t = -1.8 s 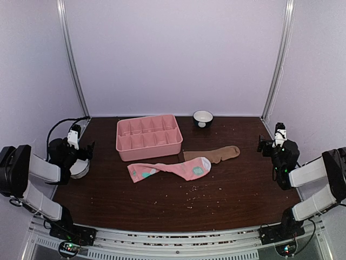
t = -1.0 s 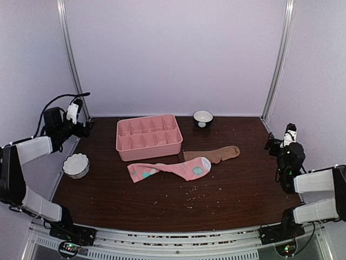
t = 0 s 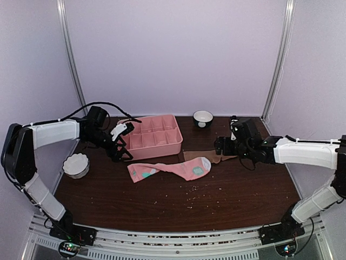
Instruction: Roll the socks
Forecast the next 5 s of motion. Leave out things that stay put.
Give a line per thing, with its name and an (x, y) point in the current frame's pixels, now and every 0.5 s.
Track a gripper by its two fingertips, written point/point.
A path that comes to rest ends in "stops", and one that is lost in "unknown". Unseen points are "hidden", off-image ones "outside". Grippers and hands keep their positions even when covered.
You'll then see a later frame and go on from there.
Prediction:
pink patterned sock: (173, 170) (173, 170) (173, 170) (173, 170) (173, 170) (174, 171) (176, 176) (179, 182) (181, 186) stops
robot's left gripper: (126, 145)/(132, 158) (132, 151)/(136, 163) (127, 141)/(133, 158) (132, 157)/(136, 171) (135, 163)/(138, 170) (137, 169)/(137, 170) (142, 197)/(142, 197) (147, 197)/(147, 197) (153, 209)/(147, 220) (148, 196)/(142, 211) (147, 196)/(142, 208)
robot's right gripper: (215, 144)/(234, 144) (207, 149)/(225, 148) (207, 148)/(225, 148) (207, 150)/(223, 150) (208, 151)/(224, 151) (202, 157)/(215, 157) (201, 166)/(211, 166) (203, 165)/(214, 165) (193, 169)/(205, 169) (184, 165)/(194, 164) (191, 167)/(192, 167)

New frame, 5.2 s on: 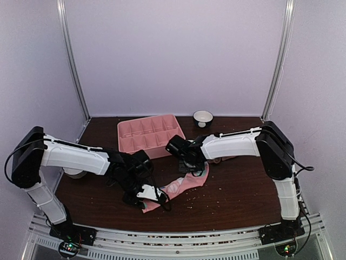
pink patterned sock: (181, 186) (172, 176) (187, 182) (175, 170) (167, 178) (161, 178) (160, 181) (159, 182) (159, 182) (163, 183) (167, 183)
robot's left gripper: (148, 198)/(144, 208) (152, 200)/(149, 209) (160, 196)/(158, 208) (158, 197)/(156, 211) (155, 199)/(152, 211) (146, 140)/(147, 152) (152, 139)/(150, 150) (151, 137)/(148, 153) (154, 139)/(151, 152) (156, 141)/(155, 142) (178, 147)/(178, 150)
robot's right gripper: (191, 166)/(191, 166) (179, 145)/(179, 145) (203, 163)/(203, 163) (189, 139)/(189, 139) (177, 141)/(177, 141) (166, 136)/(166, 136) (159, 141)/(159, 141) (157, 144)/(157, 144) (156, 144)/(156, 144) (167, 145)/(168, 149) (199, 164)/(204, 163)

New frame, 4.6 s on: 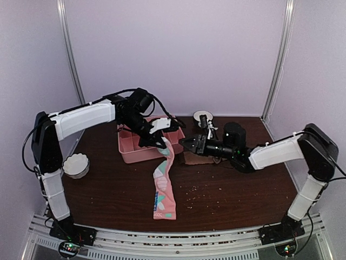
pink patterned sock: (164, 183) (168, 183) (171, 183) (173, 183) stops
robot's left gripper: (165, 146)/(165, 147) (184, 142)/(183, 156) (173, 121)/(175, 143) (129, 134)/(133, 156) (119, 159)/(121, 180) (121, 175)/(118, 195) (136, 198)/(128, 216) (152, 206)/(146, 215) (157, 205)/(151, 215) (154, 207)/(148, 216) (154, 206)/(151, 213)
robot's right gripper: (179, 142)/(183, 144) (203, 181)/(209, 178) (194, 177)/(216, 171) (187, 187)/(205, 174) (168, 219)/(178, 202) (167, 223)/(171, 215) (169, 215)/(169, 215) (166, 211)/(166, 211) (165, 214)/(166, 214) (164, 212)/(164, 212) (163, 211)/(164, 211)

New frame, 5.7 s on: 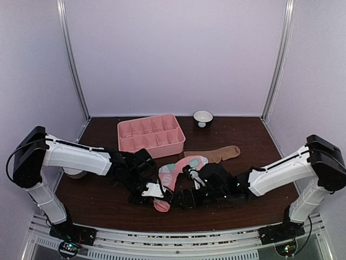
robot's left gripper: (153, 203)/(153, 203) (154, 198)/(153, 201) (155, 200)/(154, 203) (154, 201)/(153, 203) (154, 199)/(152, 204) (150, 187)/(145, 202) (151, 187)/(147, 201) (155, 197)/(148, 209) (155, 170)/(153, 181) (168, 172)/(168, 180) (174, 177)/(174, 184)
robot's right gripper: (171, 203)/(188, 197) (194, 185)/(213, 177) (169, 217)/(177, 198) (161, 216)/(165, 204) (162, 209)/(162, 208) (164, 206)/(164, 205) (162, 202)/(162, 202) (162, 204)/(162, 204) (171, 211)/(171, 210) (172, 215)/(172, 215) (171, 214)/(171, 214)

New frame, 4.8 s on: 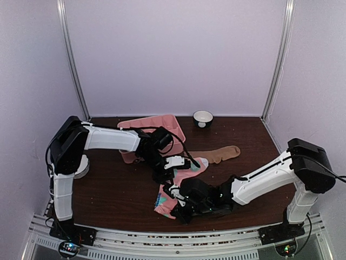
robot's left gripper: (173, 177)/(173, 185) (176, 178)/(175, 185) (176, 175)/(176, 188) (156, 136)/(160, 157) (156, 193)/(150, 209) (162, 208)/(153, 222) (164, 202)/(158, 214) (161, 205)/(158, 211) (158, 208)/(158, 208) stops
robot's right gripper: (171, 214)/(172, 214) (161, 211)/(162, 211) (163, 217)/(163, 217) (165, 215)/(165, 215) (165, 214)/(165, 214) (166, 212)/(166, 212) (167, 212)/(167, 212) (167, 211)/(167, 211) (167, 211)/(167, 211) (176, 206)/(179, 206) (189, 173)/(206, 170)

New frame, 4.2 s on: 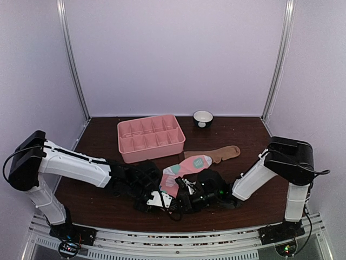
pink patterned sock: (177, 179) (178, 179) (178, 179) (179, 179) (185, 178) (194, 177) stops
brown sock: (213, 155) (213, 155) (213, 155) (213, 155) (216, 154) (222, 154) stops
robot's left gripper: (159, 205)/(159, 206) (159, 206)/(159, 207) (158, 206)/(158, 207) (158, 207)/(158, 208) (164, 204)/(164, 204) (179, 207)/(179, 208) (177, 207)/(177, 207) stops
robot's right gripper: (169, 209)/(171, 210) (183, 198)/(187, 197) (202, 170)/(218, 170) (185, 165)/(189, 165) (204, 172)/(207, 172) (217, 169)/(225, 169) (199, 204)/(207, 196) (181, 206)/(186, 198) (182, 207)/(186, 201) (189, 207)/(193, 200) (184, 209)/(188, 202)

